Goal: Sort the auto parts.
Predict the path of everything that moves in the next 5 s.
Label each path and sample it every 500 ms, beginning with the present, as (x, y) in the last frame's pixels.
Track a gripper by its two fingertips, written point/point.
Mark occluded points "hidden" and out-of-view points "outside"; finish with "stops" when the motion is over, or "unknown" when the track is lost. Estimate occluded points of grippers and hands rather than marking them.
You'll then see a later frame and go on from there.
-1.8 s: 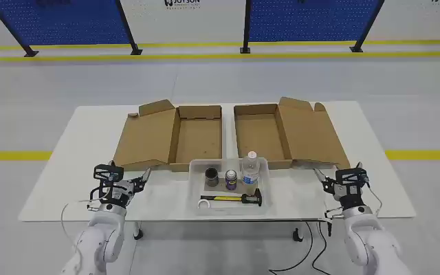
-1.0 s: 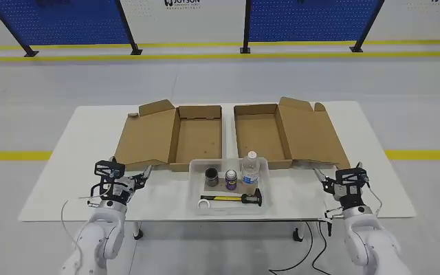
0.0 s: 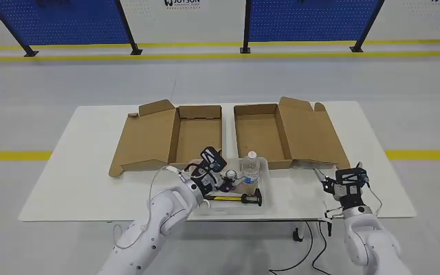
clear plastic water bottle: (250, 172) (250, 172) (250, 172) (249, 171) (248, 169) (244, 165) (240, 162) (232, 154) (209, 131) (196, 129) (190, 131)
robot's left gripper: (217, 149)/(246, 180) (235, 148)/(262, 178) (238, 145)/(265, 171) (240, 148)/(262, 169) (245, 151)/(259, 165) (252, 152)/(266, 169) (245, 147)/(260, 164) (225, 138)/(241, 155) (199, 117)/(218, 130) (186, 118)/(204, 126) (181, 119)/(198, 127)

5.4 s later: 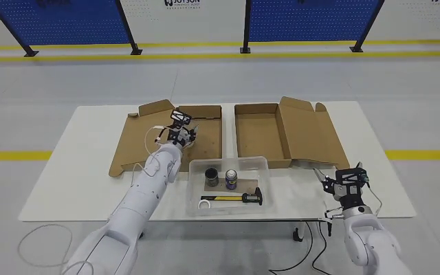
robot's left gripper: (176, 117)/(199, 127) (173, 109)/(204, 124) (172, 106)/(207, 124) (203, 142)/(231, 172) (218, 161)/(243, 191) (220, 161)/(245, 189) (223, 163)/(246, 188) (226, 166)/(246, 189) (228, 168)/(245, 188) (234, 171)/(243, 181) (232, 159)/(242, 171)

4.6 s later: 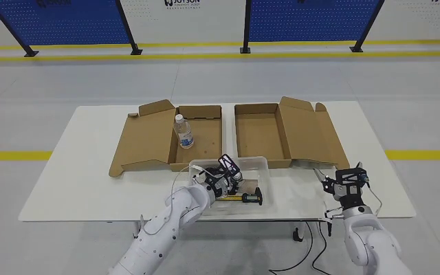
small dark spray can: (235, 177) (232, 173) (226, 179) (221, 184) (215, 170) (203, 150) (194, 144) (189, 146) (185, 149) stops
robot's left gripper: (235, 169)/(244, 179) (230, 161)/(240, 173) (222, 172)/(230, 187) (222, 171)/(230, 185) (214, 159)/(223, 171) (199, 136)/(210, 146) (189, 131)/(200, 139) (184, 136)/(194, 144) (179, 137)/(194, 147) (172, 127)/(201, 146) (202, 146)/(224, 173)

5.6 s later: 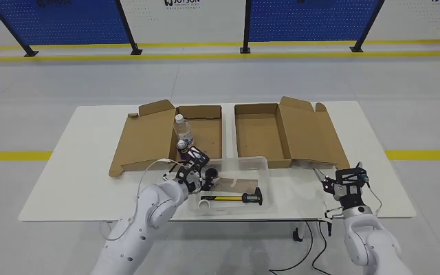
hollow metal cylinder: (212, 177) (212, 177) (211, 178) (213, 180) (215, 183) (216, 185) (215, 185) (223, 189) (231, 193) (238, 195) (237, 192)
robot's left gripper: (200, 163)/(221, 180) (200, 163)/(216, 173) (200, 165)/(215, 175) (207, 170)/(217, 178) (209, 174)/(219, 183) (209, 176)/(219, 184) (210, 177)/(217, 183) (216, 175)/(217, 175) (227, 167)/(227, 167) (237, 191)/(237, 192) (236, 189)/(236, 190)

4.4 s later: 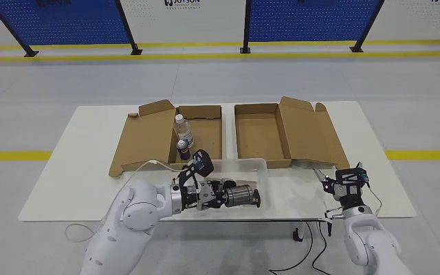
hollow metal cylinder: (238, 196) (237, 193) (237, 184) (230, 158) (223, 144) (218, 144) (213, 143) (209, 143) (206, 144) (206, 145) (207, 147)
robot's left gripper: (237, 188)/(237, 189) (236, 193)/(237, 194) (237, 175)/(237, 176) (230, 154)/(231, 155) (210, 139)/(211, 139) (207, 140)/(208, 141) (207, 140)/(208, 141) (207, 140)/(208, 141) (201, 141)/(202, 142) (199, 147)/(199, 147) (194, 147)/(204, 147)

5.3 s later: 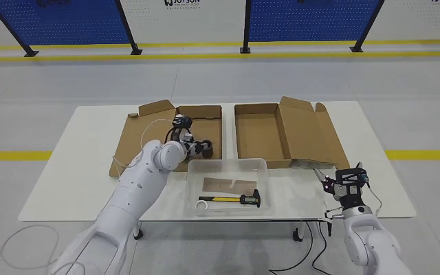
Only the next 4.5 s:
robot's left gripper: (191, 144)/(208, 145) (190, 132)/(220, 142) (181, 125)/(215, 142) (152, 137)/(191, 149) (126, 162)/(169, 163) (117, 169)/(161, 166) stops
robot's right gripper: (314, 169)/(359, 163) (314, 169)/(359, 163) (314, 169)/(359, 163) (314, 169)/(359, 163) (314, 169)/(359, 163) (314, 169)/(359, 163) (301, 162)/(343, 149) (268, 165)/(302, 139) (264, 161)/(293, 136) (266, 150)/(293, 122)

